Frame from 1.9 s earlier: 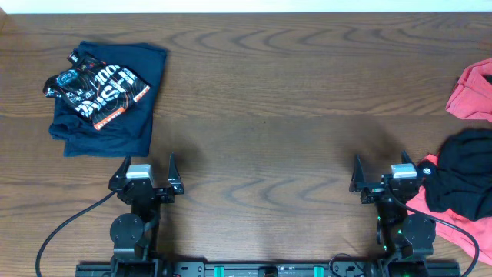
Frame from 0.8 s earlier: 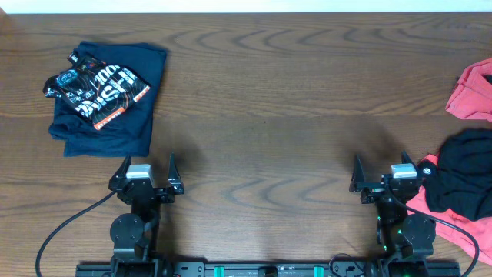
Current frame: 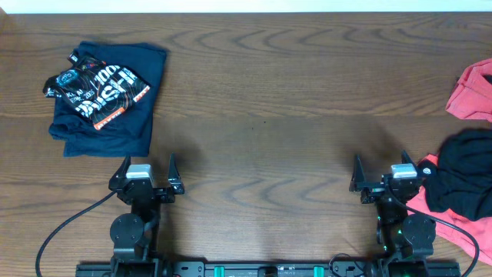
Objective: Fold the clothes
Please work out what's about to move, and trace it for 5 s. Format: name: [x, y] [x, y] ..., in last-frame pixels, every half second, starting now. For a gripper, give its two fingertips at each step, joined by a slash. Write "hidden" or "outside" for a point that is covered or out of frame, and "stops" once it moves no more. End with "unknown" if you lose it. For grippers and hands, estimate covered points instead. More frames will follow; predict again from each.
black polo shirt: [464, 174] [464, 174] [464, 174] [464, 174] [462, 171] [450, 158] [439, 145] [419, 134] [400, 131] [381, 128] [370, 126]
red printed T-shirt: [470, 165] [470, 165] [470, 165] [470, 165] [468, 165] [458, 161] [448, 158] [430, 152] [423, 151] [415, 151] [411, 150]
robot's left gripper: [129, 158]/[170, 155] [129, 159]/[170, 155] [133, 158]/[173, 155] [137, 159]/[176, 156] [138, 159]/[177, 156] [138, 159]/[177, 156] [138, 159]/[177, 156] [138, 158]/[177, 155] [138, 157]/[178, 153] [162, 137]/[198, 132] [246, 134]/[275, 136]
robot's right gripper: [357, 155]/[400, 152] [361, 158]/[403, 158] [372, 149]/[415, 153] [388, 152]/[429, 164] [432, 182]/[455, 198] [447, 186]/[447, 186] [429, 114]/[429, 114] [313, 122]/[313, 122] [260, 102]/[275, 95] [377, 128]/[407, 139] [407, 145]/[437, 163]

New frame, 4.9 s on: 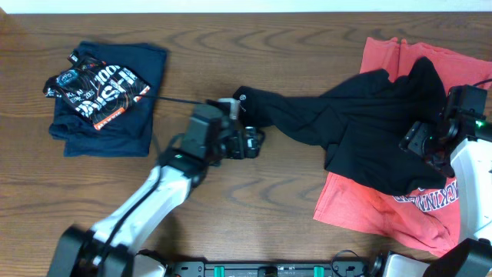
black polo shirt: [370, 126] [370, 126] [370, 126] [347, 124] [324, 121] [309, 121] [323, 127] [331, 129] [333, 125] [274, 127] [274, 127]
red printed T-shirt: [411, 150] [411, 150] [411, 150] [408, 149] [404, 147] [404, 149] [417, 160] [423, 165] [423, 165] [418, 162] [418, 162]
robot's left gripper: [233, 131]/[264, 134] [274, 129]/[303, 131] [292, 123]/[293, 123] [242, 79]/[243, 79] [207, 79]/[210, 79] [220, 107]/[230, 107] [265, 149]/[277, 152] [267, 145]/[289, 149] [257, 142]/[258, 142] [191, 114]/[191, 114] [187, 133]/[188, 133]
robot's right gripper: [408, 144]/[438, 163] [404, 148]/[435, 166] [402, 150]/[431, 167] [420, 149]/[420, 149] [392, 142]/[392, 142] [381, 138]/[381, 138] [440, 159]/[440, 159] [482, 172]/[482, 172] [475, 167]/[475, 167] [444, 132]/[444, 132] [376, 88]/[376, 88]

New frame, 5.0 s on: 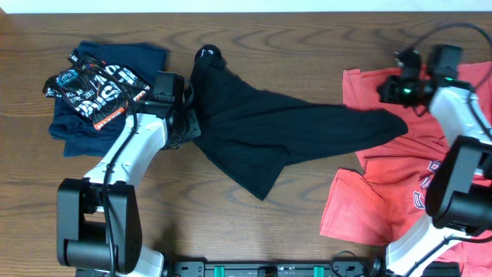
red printed T-shirt: [418, 162] [421, 170] [424, 179] [418, 194] [417, 197] [417, 197] [417, 197] [428, 196] [435, 195] [440, 195] [446, 194]
robot's right gripper: [376, 88]/[376, 88] [345, 95]/[345, 95] [419, 116]/[419, 116] [486, 167]/[486, 167] [444, 118]/[448, 120] [361, 170]/[365, 171] [341, 194]/[345, 195] [367, 194]/[367, 194] [465, 185]/[465, 185] [457, 172]/[457, 172] [417, 174]/[417, 174]

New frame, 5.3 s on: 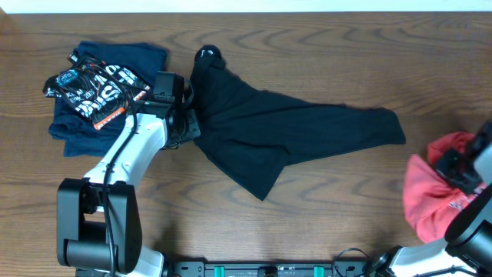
black polo shirt: [274, 127] [274, 127] [274, 127] [274, 127] [277, 128] [291, 132] [303, 134] [303, 134] [300, 130] [296, 115] [296, 119]
red printed T-shirt: [455, 194] [465, 203] stops
robot's left gripper: [185, 134]/[188, 133] [184, 134]/[189, 133] [181, 138]/[191, 135] [179, 140]/[193, 137] [179, 152]/[196, 148] [209, 162]/[226, 159] [247, 180]/[264, 177] [252, 179]/[259, 177] [237, 169]/[238, 169] [183, 103]/[184, 103] [130, 63]/[132, 63]
robot's right gripper: [451, 181]/[451, 181] [485, 173]/[489, 177] [410, 139]/[423, 146] [390, 138]/[403, 145] [396, 143]/[396, 143] [445, 147]/[445, 147] [443, 150]/[443, 150] [443, 150]/[443, 150] [437, 155]/[437, 155] [465, 127]/[465, 127] outside

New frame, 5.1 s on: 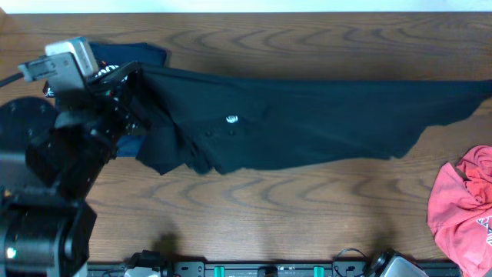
black polo shirt: [296, 119] [358, 155] [361, 154] [363, 154] [363, 154] [363, 154] [363, 154] [358, 146] [341, 121] [312, 98] [305, 97]
robot's left gripper: [132, 62]/[133, 62] [170, 22]/[171, 22] [219, 63]/[226, 63] [295, 97]/[308, 100] [310, 101]/[324, 105] [304, 104]/[319, 106] [312, 106]/[317, 107] [316, 103]/[317, 103] [273, 41]/[274, 41] [164, 30]/[165, 30] [179, 25]/[180, 25]
robot's right gripper: outside [487, 59]/[487, 59] [460, 77]/[460, 77] [457, 83]/[457, 83] [457, 87]/[457, 87] [457, 88]/[457, 88] [457, 88]/[457, 88] [458, 89]/[458, 89] [474, 87]/[474, 87] outside outside

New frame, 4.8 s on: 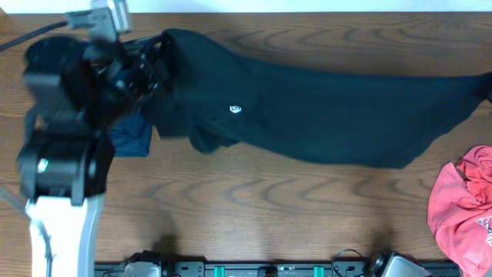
black polo shirt: [301, 106] [311, 83] [311, 9] [309, 89] [311, 128] [311, 135] [310, 136] [310, 136] [303, 125] [299, 121] [298, 121]
robot's left gripper: [166, 35]/[167, 35] outside outside [210, 98]/[211, 97] [219, 183]/[219, 183] [212, 199]/[220, 198] [203, 151]/[205, 151] [212, 151]/[214, 150] [209, 117]/[212, 117] [186, 115]/[209, 113] [189, 159]/[214, 156]
robot's right gripper: outside [467, 14]/[467, 14] outside [464, 120]/[464, 120] [450, 174]/[450, 174] [451, 176]/[451, 176] [451, 176]/[451, 176] [450, 173]/[450, 173] [442, 166]/[442, 166] [437, 163]/[437, 163] [437, 163]/[437, 163]

